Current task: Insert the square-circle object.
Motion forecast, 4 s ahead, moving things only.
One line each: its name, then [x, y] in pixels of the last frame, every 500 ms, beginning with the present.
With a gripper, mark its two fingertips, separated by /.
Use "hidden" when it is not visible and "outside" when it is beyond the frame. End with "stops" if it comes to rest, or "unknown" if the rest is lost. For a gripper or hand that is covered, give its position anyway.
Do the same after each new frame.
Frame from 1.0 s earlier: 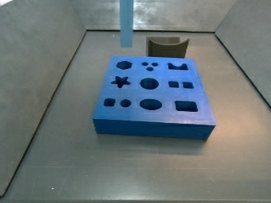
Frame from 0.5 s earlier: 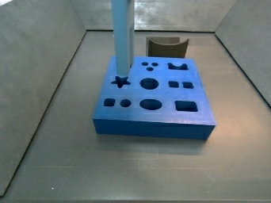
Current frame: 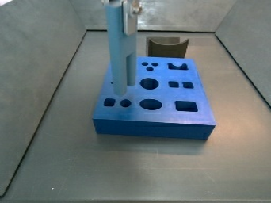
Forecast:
light blue square-circle peg: [122, 46] [122, 50] [119, 54] [114, 60] [111, 65] [113, 69] [115, 77] [117, 84] [117, 90]
gripper: [131, 32]/[112, 26] [127, 39]/[114, 30] [121, 41]/[117, 30] [110, 51]/[112, 40] [104, 56]/[108, 44] [110, 58]/[114, 46] [114, 74]/[118, 62] [113, 79]/[117, 66] [112, 85]/[116, 73]

